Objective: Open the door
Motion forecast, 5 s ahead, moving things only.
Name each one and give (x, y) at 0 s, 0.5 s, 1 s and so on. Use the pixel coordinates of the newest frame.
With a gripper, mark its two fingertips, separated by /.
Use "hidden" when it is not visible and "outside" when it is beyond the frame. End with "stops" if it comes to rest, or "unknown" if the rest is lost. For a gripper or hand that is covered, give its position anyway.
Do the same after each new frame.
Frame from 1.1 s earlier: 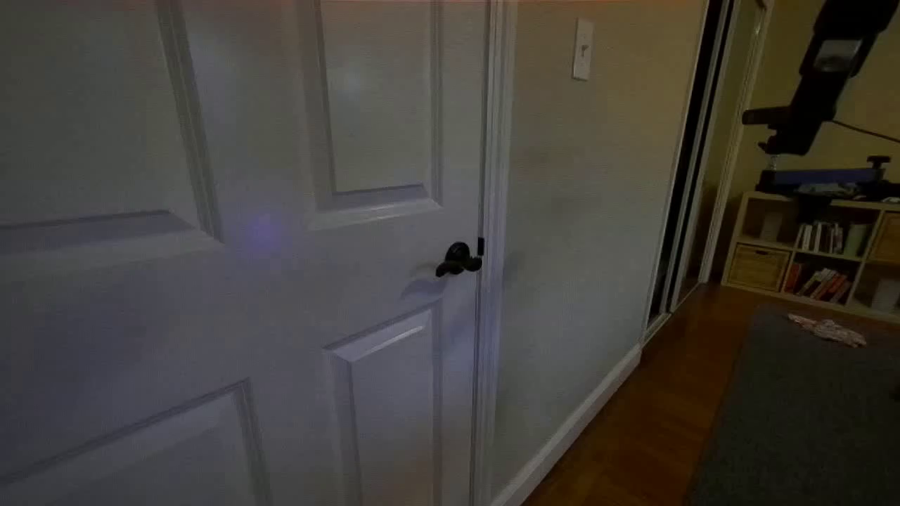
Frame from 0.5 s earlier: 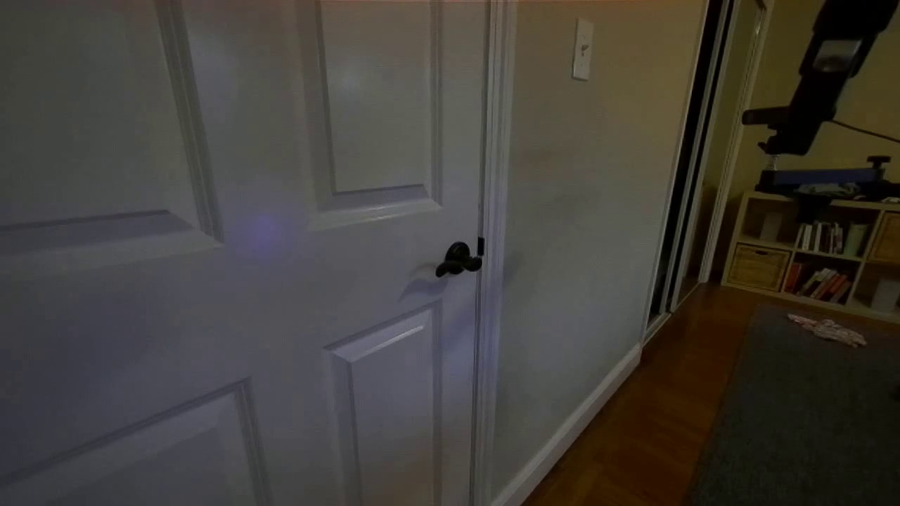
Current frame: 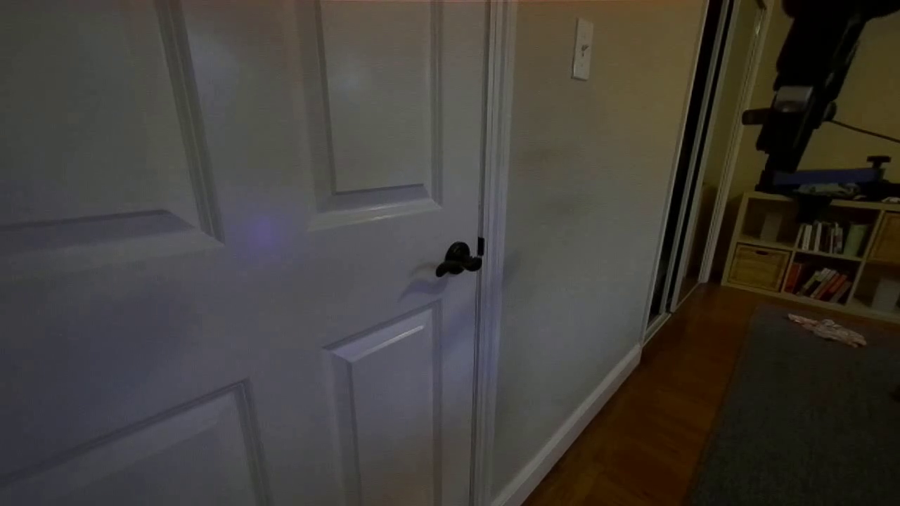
gripper: (776, 170)/(769, 153) (733, 204)/(680, 203) (660, 236)/(589, 229) (638, 231)/(568, 220) (638, 233)/(569, 222) (617, 248)/(550, 240) (561, 261)/(501, 246) (512, 266)/(471, 251) (495, 270)/(456, 255) (475, 271)/(443, 256) (454, 273)/(440, 266)

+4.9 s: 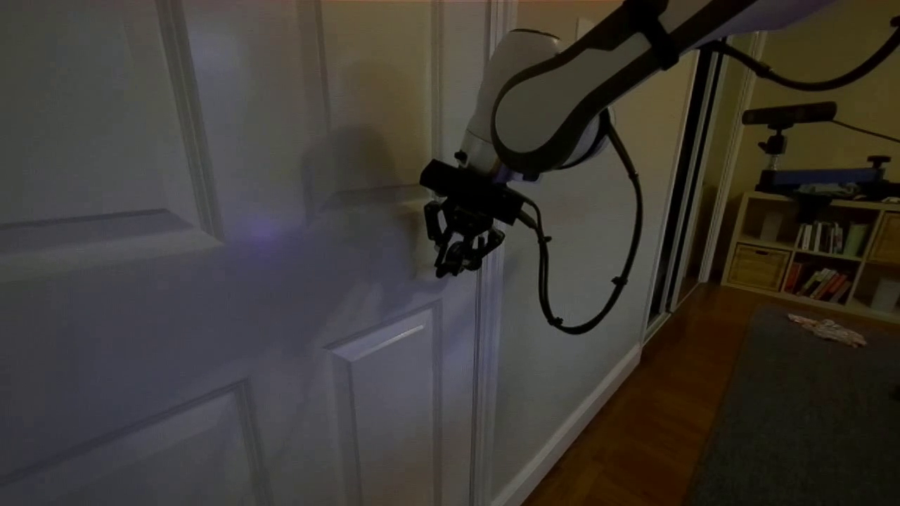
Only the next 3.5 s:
white panelled door: (240, 252) (240, 252) (244, 252) (252, 252) (264, 252) (276, 252) (288, 252) (300, 252)
gripper: (456, 273)/(440, 265) (455, 278)/(441, 271) (459, 301)/(446, 295) (467, 318)/(460, 315) (483, 326)/(476, 323) (496, 333)/(450, 317) (600, 266)/(519, 251) (703, 195)/(628, 192)

